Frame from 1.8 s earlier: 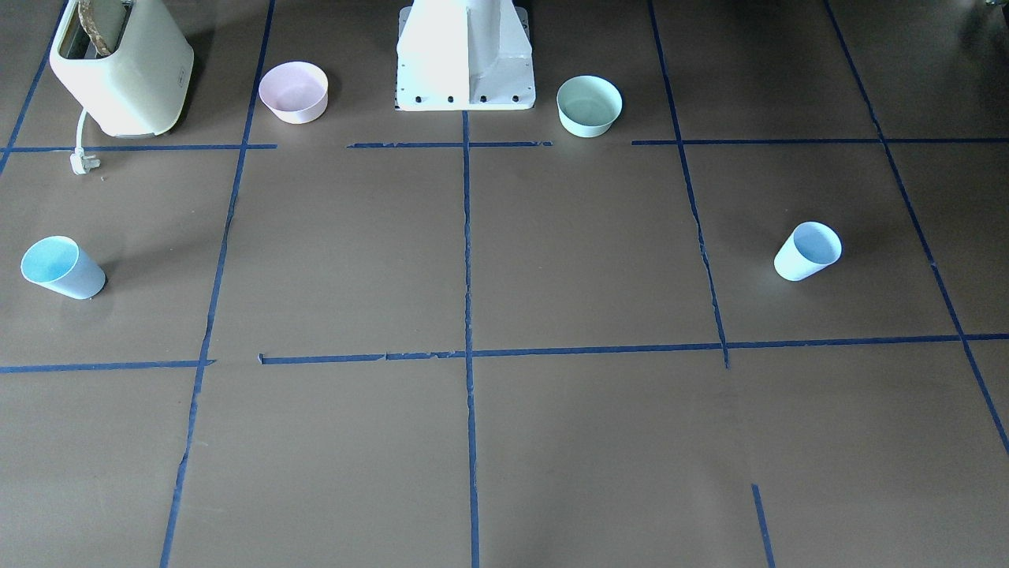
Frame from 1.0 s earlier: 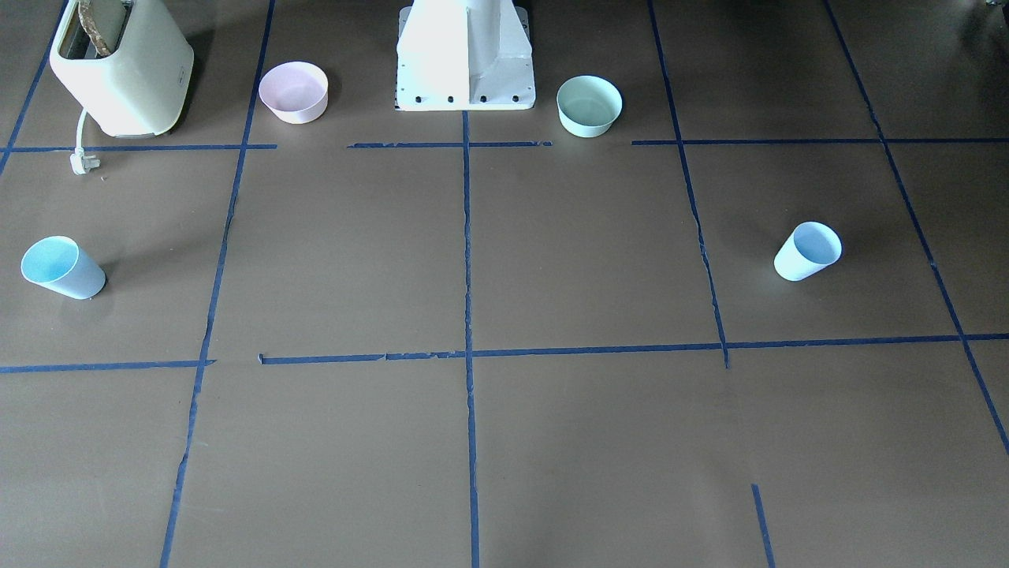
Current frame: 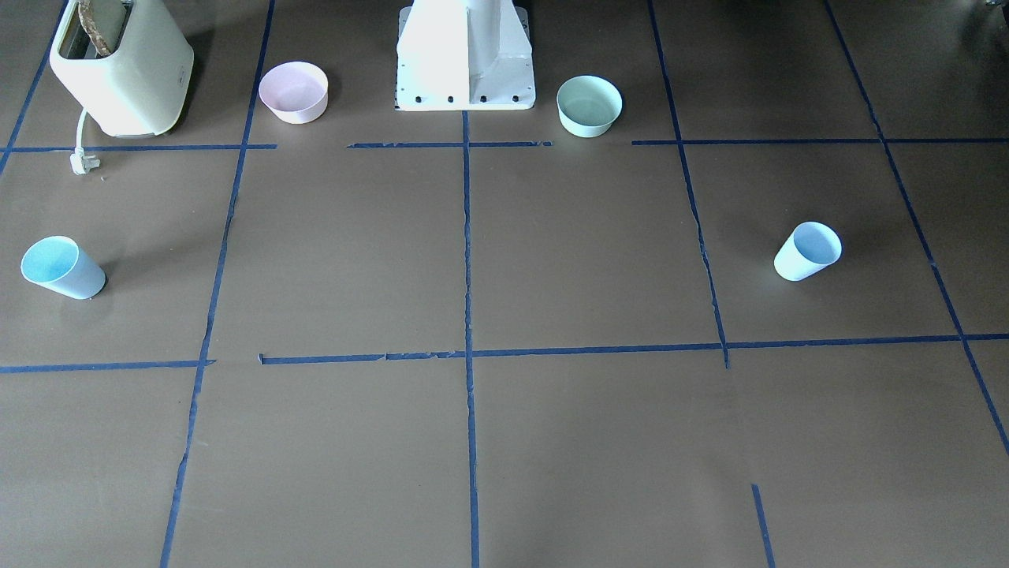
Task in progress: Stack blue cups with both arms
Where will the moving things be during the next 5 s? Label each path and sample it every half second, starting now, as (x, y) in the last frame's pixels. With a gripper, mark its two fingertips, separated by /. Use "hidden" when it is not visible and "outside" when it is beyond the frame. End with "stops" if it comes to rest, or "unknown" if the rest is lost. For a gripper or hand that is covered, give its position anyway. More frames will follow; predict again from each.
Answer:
pale blue cup: (807, 251) (807, 251) (807, 251) (807, 251) (807, 250) (806, 248) (772, 242) (690, 227) (598, 224) (496, 234) (466, 244)
robot's left gripper: outside outside outside/(966, 217) (906, 228)/(860, 233) (855, 236)/(809, 242) (837, 242)/(805, 247) (806, 234)/(804, 234) (746, 227)/(744, 228) (590, 204)/(588, 205) (500, 224)/(498, 225) (482, 240)/(480, 241)
robot's right gripper: outside outside outside outside outside outside outside outside outside outside (7, 232)/outside

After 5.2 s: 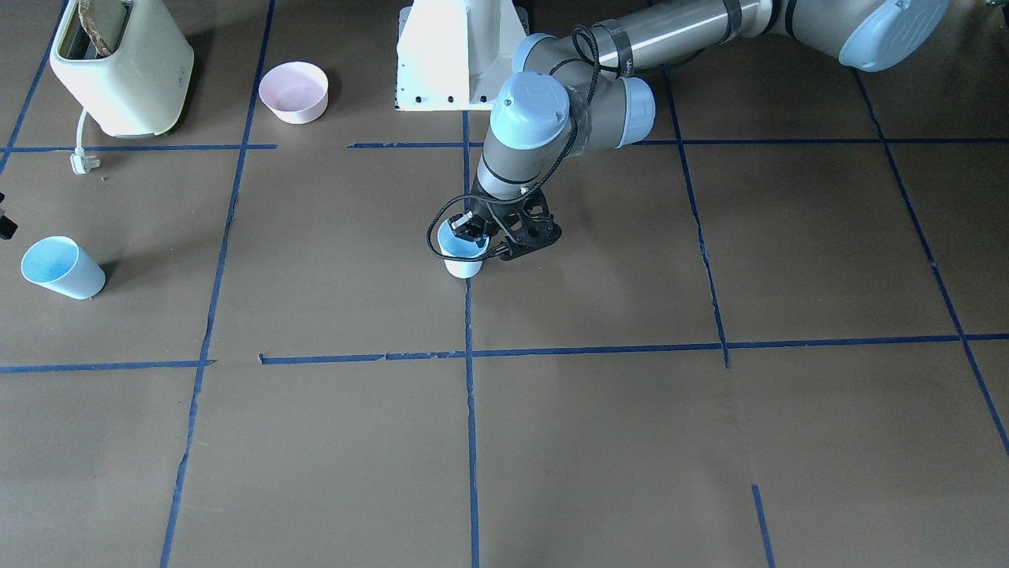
blue cup: (63, 268) (63, 268) (63, 268) (63, 268) (62, 269) (87, 269) (136, 267) (185, 266) (263, 253) (376, 227) (445, 211)
robot's left gripper: (482, 241)/(480, 242) (505, 231)/(474, 241) (539, 191)/(487, 206) (562, 186)/(509, 201) (568, 188)/(517, 204) (572, 189)/(520, 205) (580, 192)/(529, 208) (664, 186)/(608, 197) (783, 196)/(720, 199) (861, 203)/(794, 202) (870, 204)/(803, 203)
robot's right gripper: (10, 234)/outside (10, 236)/outside (26, 241)/outside (34, 251)/outside (48, 260)/outside (62, 267)/(16, 266) (58, 264)/(55, 265) (116, 268)/(114, 268) (260, 267)/(258, 267) (383, 233)/(381, 233) (432, 215)/(430, 215)

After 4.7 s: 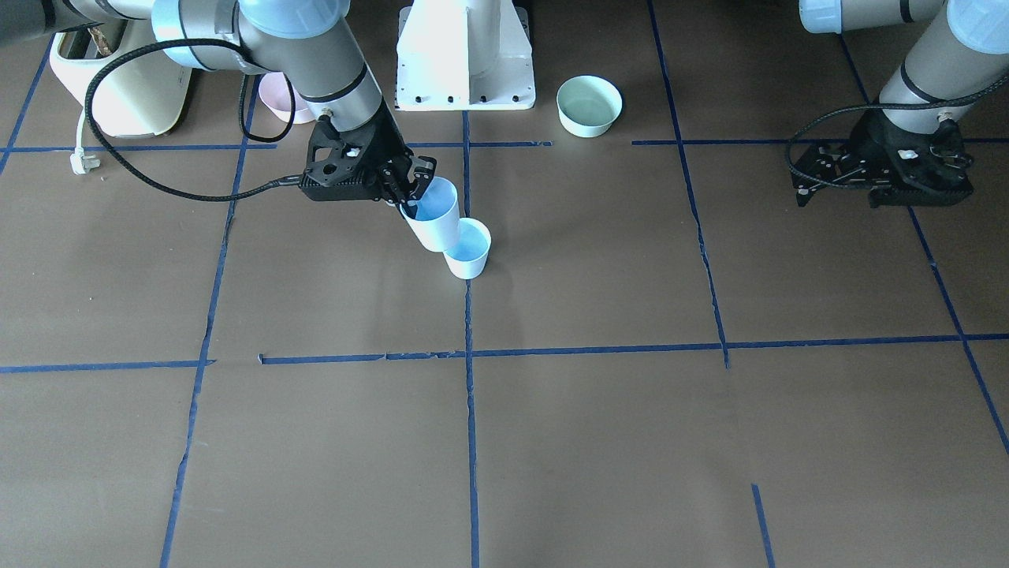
blue cup: (432, 215) (459, 208) (462, 219) (463, 234) (464, 243) stops
robot's left gripper: (867, 204)/(801, 203) (873, 204)/(806, 203) (875, 203)/(808, 203) (875, 203)/(808, 203) (891, 204)/(823, 204) (985, 212)/(915, 208) outside outside stops
robot's right gripper: (414, 222)/(412, 222) (443, 214)/(441, 214) (445, 220)/(443, 220) (455, 223)/(431, 223) (440, 221)/(379, 220) (311, 206)/(243, 210) (119, 224)/(41, 235) outside outside outside outside

